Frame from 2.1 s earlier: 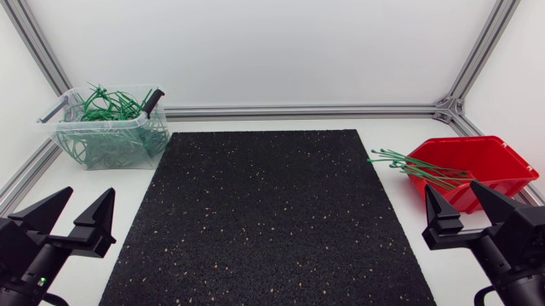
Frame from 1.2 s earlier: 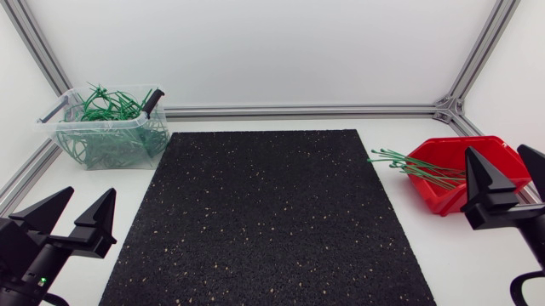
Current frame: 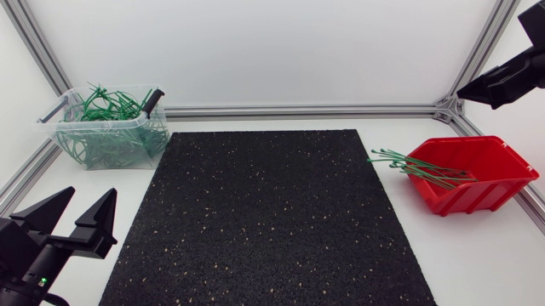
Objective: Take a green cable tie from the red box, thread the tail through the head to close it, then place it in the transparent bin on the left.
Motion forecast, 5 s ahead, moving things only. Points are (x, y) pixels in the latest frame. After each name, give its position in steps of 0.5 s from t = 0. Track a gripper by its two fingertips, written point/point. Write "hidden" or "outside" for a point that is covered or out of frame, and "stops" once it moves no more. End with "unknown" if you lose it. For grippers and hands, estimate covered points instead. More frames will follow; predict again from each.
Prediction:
robot's right gripper: (453, 96)/(489, 75) (433, 154)/(442, 127) (407, 189)/(410, 163) (403, 204)/(403, 184) (409, 195)/(411, 175) (405, 189)/(406, 171) (403, 198)/(403, 183) (416, 203)/(416, 189) (431, 207)/(430, 191) (420, 217)/(418, 200) (415, 206)/(413, 191)

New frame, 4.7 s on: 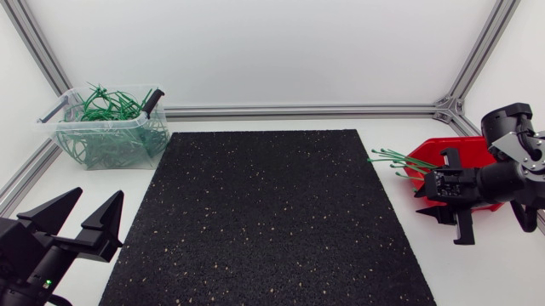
green cable tie: (434, 184) (433, 182) (432, 182) (431, 182) (430, 181) (438, 176) (442, 174) (429, 156) (393, 148) (350, 151) (305, 195)
robot's right gripper: (416, 214)/(414, 198) (420, 194)/(419, 179) (418, 191)/(418, 176) (407, 191)/(407, 177) (404, 185)/(404, 179) (418, 175)/(418, 171) (429, 167)/(429, 163) (409, 138)/(409, 133) (408, 54)/(407, 50) (348, 71)/(345, 70) (289, 128)/(286, 125)

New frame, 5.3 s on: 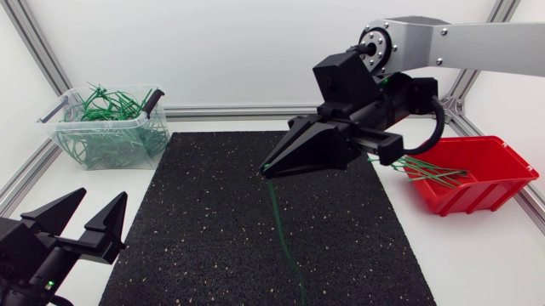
green cable tie: (285, 242) (302, 233) (294, 231) (282, 224) (279, 202) (273, 197) (273, 197) (273, 197) (273, 196) (271, 197) (266, 190)
robot's left gripper: (88, 190)/(131, 195) (92, 190)/(135, 196) (138, 189)/(167, 205) (191, 183)/(207, 206) (229, 164)/(234, 190) (264, 164)/(268, 193) (273, 164)/(277, 194) (274, 162)/(275, 176) (272, 160)/(272, 164) (271, 159)/(271, 159) (264, 149)/(264, 149)
robot's right gripper: (263, 177)/(260, 175) (270, 174)/(269, 172) (261, 168)/(259, 167) (255, 158)/(253, 157) (263, 144)/(261, 142) (256, 135)/(255, 134) (255, 134)/(253, 133) (255, 134)/(253, 133) (255, 135)/(253, 134) (257, 135)/(254, 132) (295, 126)/(282, 115)

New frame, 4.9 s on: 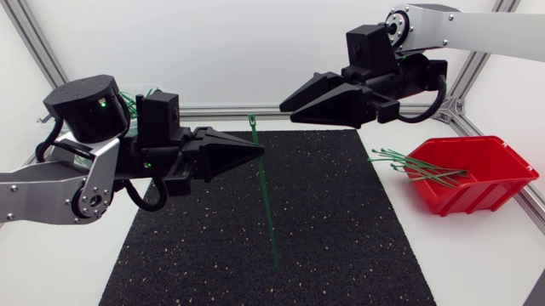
robot's left gripper: (265, 152)/(265, 152) (264, 140)/(264, 140) (276, 152)/(276, 152) (276, 158)/(276, 158) (274, 146)/(274, 146) (276, 148)/(276, 148) (280, 150)/(280, 150) (281, 150)/(281, 150) (279, 148)/(283, 153) (277, 130)/(283, 137) (277, 127)/(283, 133)
robot's right gripper: (289, 121)/(277, 110) (307, 144)/(294, 133) (312, 159)/(301, 148) (293, 179)/(288, 154) (289, 180)/(292, 154) (275, 178)/(277, 162) (266, 173)/(267, 162) (266, 168)/(266, 166) (267, 171)/(267, 170) stops

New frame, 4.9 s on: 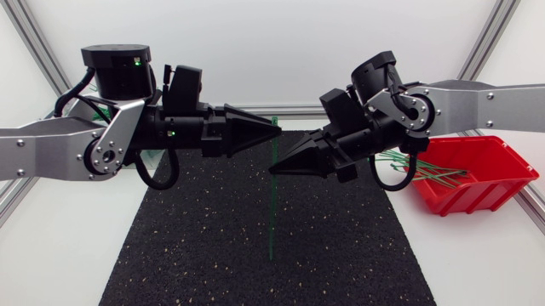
green cable tie: (273, 188) (273, 188) (273, 188) (273, 188) (262, 192) (245, 191) (236, 193) (226, 193) (221, 195) (222, 200) (222, 205)
robot's left gripper: (277, 127)/(283, 133) (275, 126)/(280, 132) (275, 130)/(279, 135) (278, 134)/(279, 134) (273, 142)/(273, 142) (253, 123)/(253, 123) (245, 122)/(245, 122) (232, 112)/(232, 112) (229, 115)/(229, 115) (230, 122)/(230, 122) (231, 129)/(231, 129)
robot's right gripper: (266, 172)/(266, 172) (267, 172)/(267, 172) (266, 172)/(266, 172) (266, 172)/(266, 172) (270, 182)/(271, 167) (291, 192)/(304, 163) (282, 165)/(302, 123) (268, 161)/(270, 110) (247, 181)/(227, 149) (234, 211)/(207, 202) (225, 255)/(196, 256)

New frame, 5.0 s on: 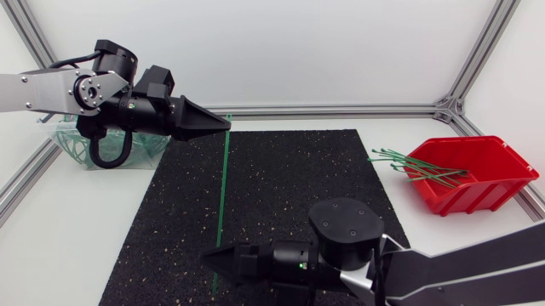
green cable tie: (222, 205) (222, 207) (222, 209) (223, 210) (223, 210) (223, 206) (242, 210) (242, 221) (234, 229) (255, 229) (260, 220)
robot's left gripper: (231, 129)/(231, 129) (232, 133)/(232, 133) (232, 133)/(232, 133) (233, 133)/(233, 133) (233, 134)/(233, 134) (231, 147)/(231, 147) (229, 150)/(229, 150) (232, 159)/(232, 159) (234, 168)/(234, 168) (243, 168)/(243, 168) (238, 170)/(238, 170)
robot's right gripper: (225, 255)/(196, 256) (225, 267)/(201, 269) (212, 267)/(203, 268) (213, 267)/(207, 267) (214, 271)/(214, 271) (210, 244)/(210, 244) (217, 243)/(217, 243) (215, 249)/(215, 249) (217, 251)/(217, 251) (238, 226)/(238, 226) (236, 201)/(236, 201)

